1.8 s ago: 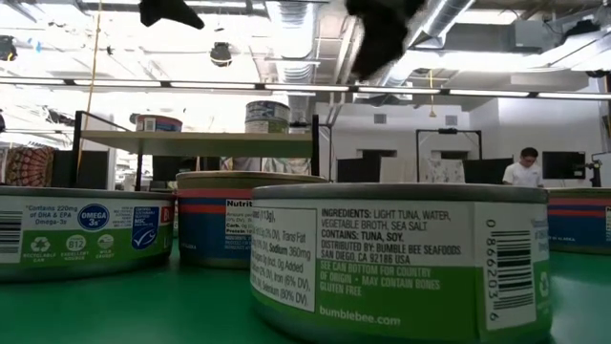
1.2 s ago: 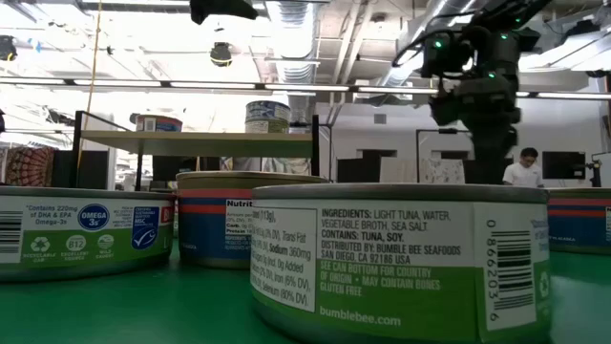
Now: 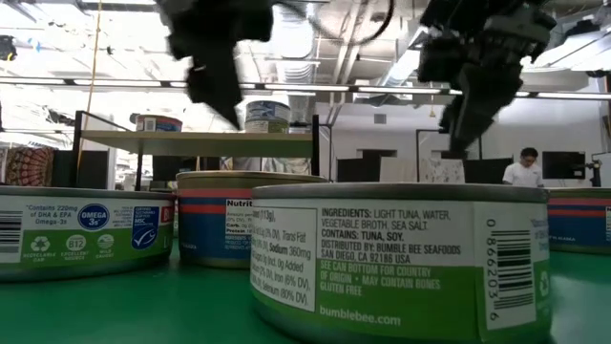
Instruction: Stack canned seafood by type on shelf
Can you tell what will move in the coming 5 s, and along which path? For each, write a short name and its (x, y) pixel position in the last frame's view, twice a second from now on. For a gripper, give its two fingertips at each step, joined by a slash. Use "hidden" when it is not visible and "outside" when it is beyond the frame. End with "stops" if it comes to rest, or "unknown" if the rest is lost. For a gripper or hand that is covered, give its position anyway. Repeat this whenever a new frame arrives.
robot's left gripper: (235, 130)/(238, 107) (168, 178)/(164, 174) (132, 180)/(134, 165) (145, 201)/(166, 182) (155, 216)/(162, 210) (146, 222)/(147, 222) (139, 208)/(139, 208) (131, 188)/(131, 188) (184, 180)/(184, 180) (229, 170)/(229, 170) (232, 168)/(237, 162)
robot's right gripper: (456, 141)/(449, 155) (386, 123)/(388, 142) (315, 110)/(326, 134) (281, 111)/(296, 133) (282, 113)/(297, 134) (296, 117)/(309, 140) (297, 116)/(310, 139) (298, 116)/(311, 140) (287, 120)/(300, 140) (282, 140)/(301, 163) (287, 163)/(304, 184)

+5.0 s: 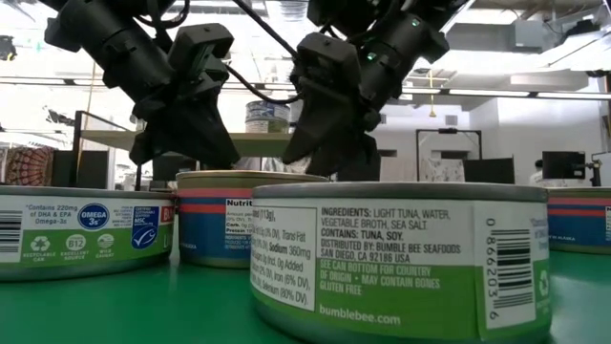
green-label tuna can: hidden hidden hidden hidden (297, 178) (320, 184) (328, 183) (318, 183) (307, 183) (253, 69) (262, 56)
robot's left gripper: (232, 168)/(237, 162) (197, 152)/(207, 139) (160, 139)/(169, 127) (152, 106)/(159, 90) (164, 81)/(169, 61) (187, 77)/(194, 57) (203, 93)/(211, 77) (216, 78)/(223, 61) (211, 65)/(212, 36) (246, 68)/(243, 28) (245, 76)/(242, 54)
robot's right gripper: (287, 163)/(304, 184) (266, 171)/(287, 190) (260, 185)/(280, 199) (271, 212)/(278, 216) (319, 230)/(319, 230) (341, 166)/(345, 170) (333, 93)/(349, 126) (324, 159)/(343, 177) (317, 173)/(323, 181) (267, 58)/(273, 73) (275, 41)/(279, 57)

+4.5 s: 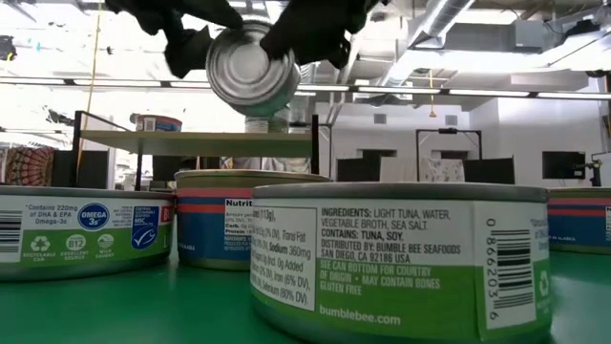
green-label tuna can: (253, 69) (262, 56) (244, 52) (220, 67) (214, 87) (217, 115) (219, 126) stops
robot's left gripper: (246, 68)/(243, 28) (245, 76)/(242, 54) (242, 71)/(240, 58) (205, 56)/(207, 56) (206, 92)/(204, 100) (205, 116)/(203, 126) (198, 86)/(203, 95) (206, 47)/(210, 19) outside (248, 62)/(251, 16) (245, 46)/outside
robot's right gripper: (267, 58)/(273, 73) (275, 41)/(279, 57) (269, 22)/(280, 60) outside/(337, 23) (325, 3)/(339, 30) (325, 2)/(339, 30) (328, 6)/(341, 34) (443, 110)/(433, 128) (422, 156)/(410, 173) (434, 211)/(426, 216) (422, 218)/(422, 219)

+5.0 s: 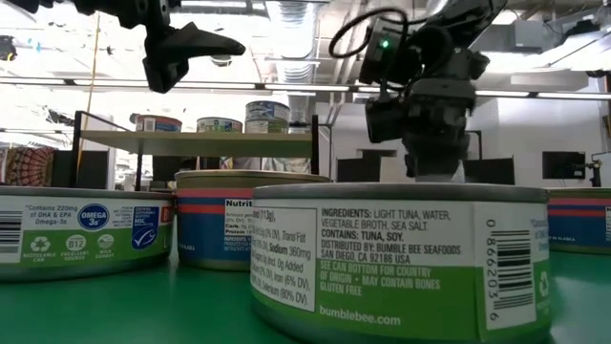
blue-label tuna can: (434, 199) (406, 188) (397, 188) (411, 185) hidden hidden hidden hidden hidden hidden hidden
robot's left gripper: (245, 46)/outside (245, 40)/outside (246, 49)/(252, 5) (246, 60)/(252, 18) (244, 61)/(245, 13) (236, 60)/(235, 8) (235, 59)/(234, 7) (243, 70)/(247, 25) (245, 71)/(248, 28) stops
robot's right gripper: (422, 218)/(422, 219) (417, 212)/(418, 214) (405, 133)/(409, 143) (396, 121)/(420, 142) (384, 168)/(414, 179) (418, 177)/(424, 178) (399, 172)/(401, 176) (407, 202)/(406, 208) (409, 209)/(409, 209) (431, 208)/(432, 210) (412, 205)/(414, 211)

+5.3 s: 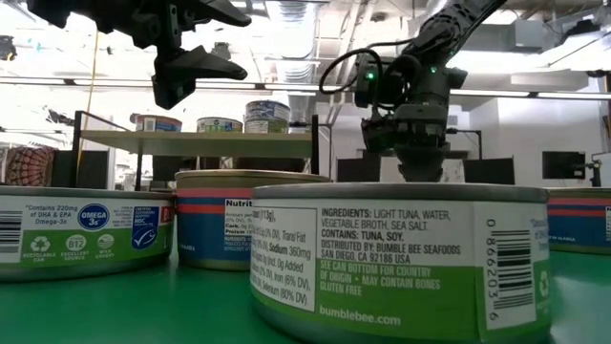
blue-label tuna can: hidden hidden (373, 194) (386, 194) (403, 193) (406, 181) (356, 118) (314, 66) (301, 55) (274, 48) (271, 68)
robot's left gripper: (246, 73)/(249, 29) (246, 73)/(250, 29) (248, 76)/(254, 35) (244, 77)/(251, 34) (242, 76)/(244, 32) (255, 57)/(255, 11) (278, 51)/(282, 7) (293, 90)/(297, 56) (294, 81)/(297, 69) (262, 49)/(267, 44) (252, 80)/(253, 84)
robot's right gripper: (413, 211)/(414, 214) (431, 221)/(431, 222) (390, 147)/(394, 157) (379, 142)/(393, 155) (414, 178)/(430, 185) (406, 164)/(410, 172) (346, 77)/(345, 93) (322, 44)/(322, 63) (311, 32)/(315, 64) (366, 6)/(374, 32) (376, 15)/(386, 40)

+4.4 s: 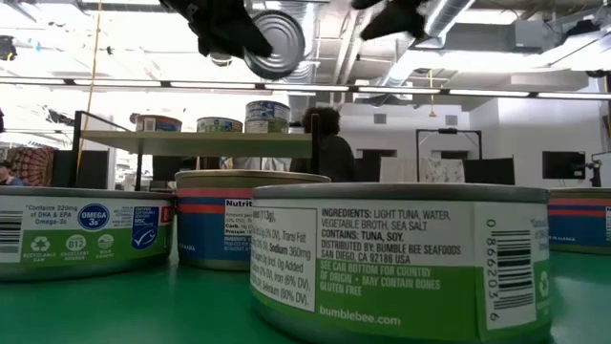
blue-label tuna can: (274, 44) (272, 64) (270, 85) (269, 90) stops
robot's left gripper: (265, 60)/(269, 52) (251, 74)/(253, 76) (259, 90)/(258, 97) (260, 86)/(260, 95) (258, 86)/(259, 93) (259, 56)/(263, 50) outside (266, 58)/(274, 16) (235, 82)/(240, 48) (233, 117)/(237, 80) (242, 100)/(246, 61)
robot's right gripper: (354, 9)/(361, 37) (376, 14)/(385, 38) (379, 22)/(389, 45) (379, 23)/(389, 45) (378, 23)/(388, 45) (391, 33)/(399, 54) (475, 143)/(477, 153) (494, 179)/(503, 184) (522, 160)/(523, 171) (594, 183)/(589, 189) outside

